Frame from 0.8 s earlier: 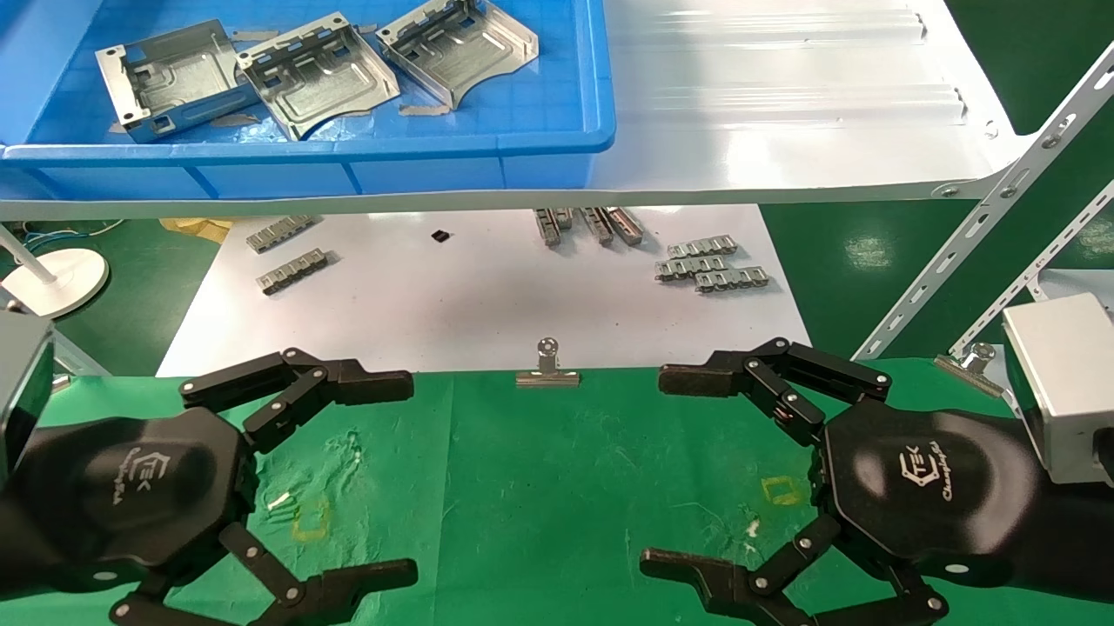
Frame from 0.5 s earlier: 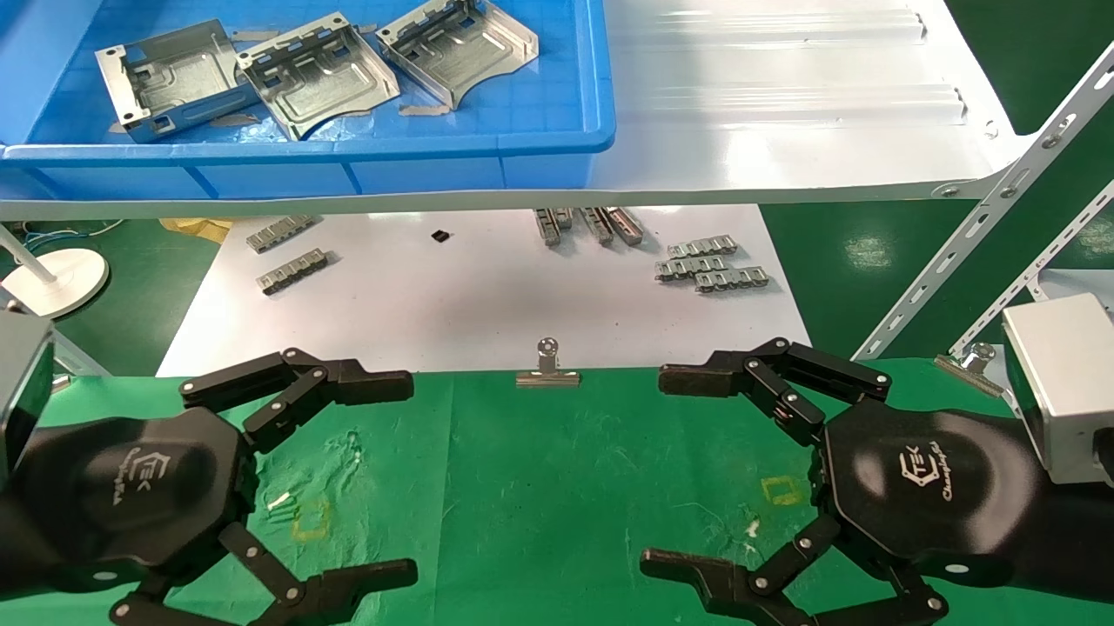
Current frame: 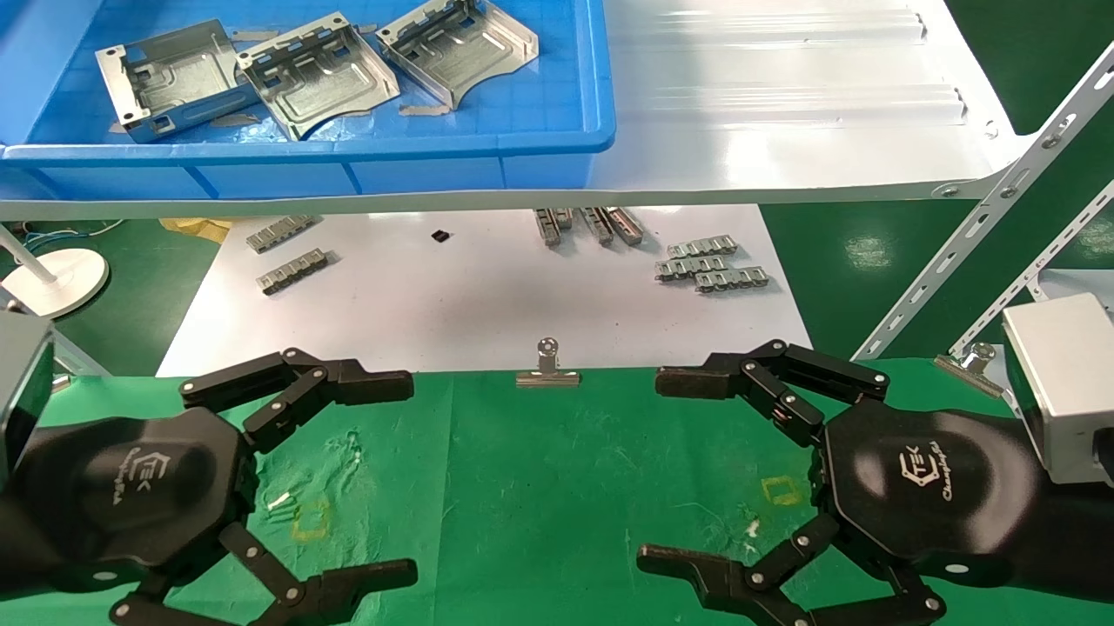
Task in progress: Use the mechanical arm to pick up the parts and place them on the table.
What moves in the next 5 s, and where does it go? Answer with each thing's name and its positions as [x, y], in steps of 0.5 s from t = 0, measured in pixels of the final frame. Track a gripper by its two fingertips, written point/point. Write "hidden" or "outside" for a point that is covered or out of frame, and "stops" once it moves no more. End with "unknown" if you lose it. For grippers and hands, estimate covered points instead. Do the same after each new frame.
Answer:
stamped metal bracket: [318, 76] [318, 76] [318, 76] [318, 76] [318, 76] [318, 76] [320, 75] [325, 62] [330, 13] [327, 163] [323, 363]
robot's left gripper: [411, 548]/[407, 394] [411, 548]/[407, 394] [413, 495]/[402, 353] [402, 85]/[343, 21] [334, 32]/outside [329, 56]/[267, 17] [320, 54]/[276, 25] [301, 17]/[282, 5] outside [378, 95]/[372, 77] [359, 378]/[359, 365]
robot's right gripper: [652, 565]/[657, 385] [639, 541]/[644, 399] [624, 498]/[628, 430] [621, 470]/[622, 455] [621, 467]/[622, 458] [621, 467]/[622, 458] [621, 467]/[622, 458] [621, 471]/[622, 454] [624, 498]/[628, 430] [640, 543]/[645, 397] [653, 565]/[657, 384]

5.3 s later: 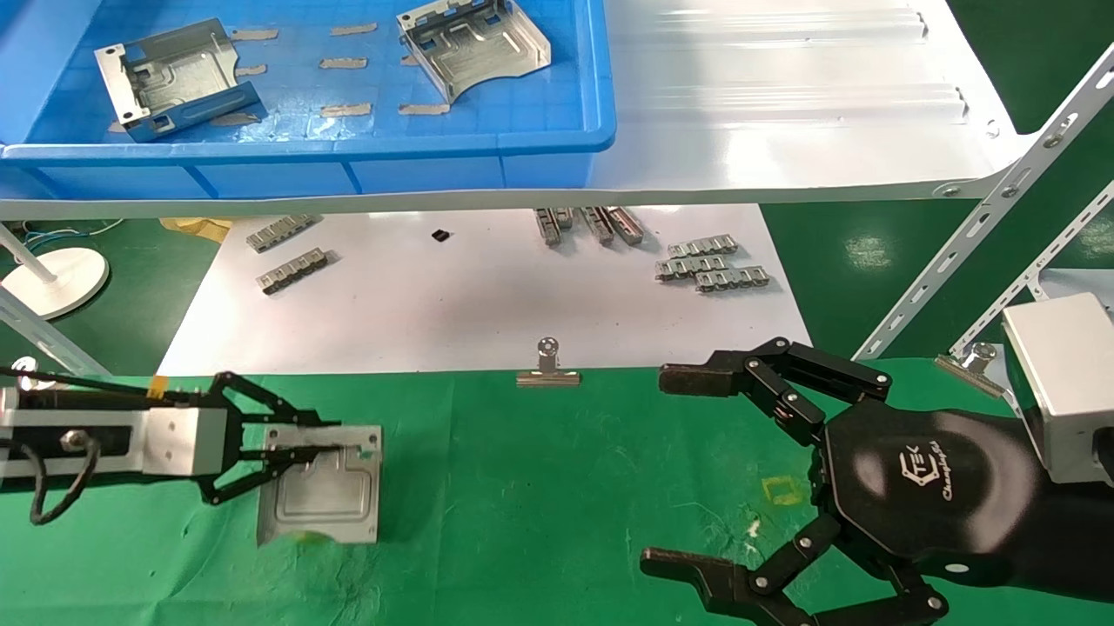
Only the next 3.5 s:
robot's left gripper: [338, 426]/[339, 414] [331, 457]/[332, 444] [340, 435]/[339, 408] [353, 418]/[343, 362] [358, 422]/[344, 344] [378, 414]/[359, 328] [393, 425]/[374, 327] [406, 483]/[394, 357]

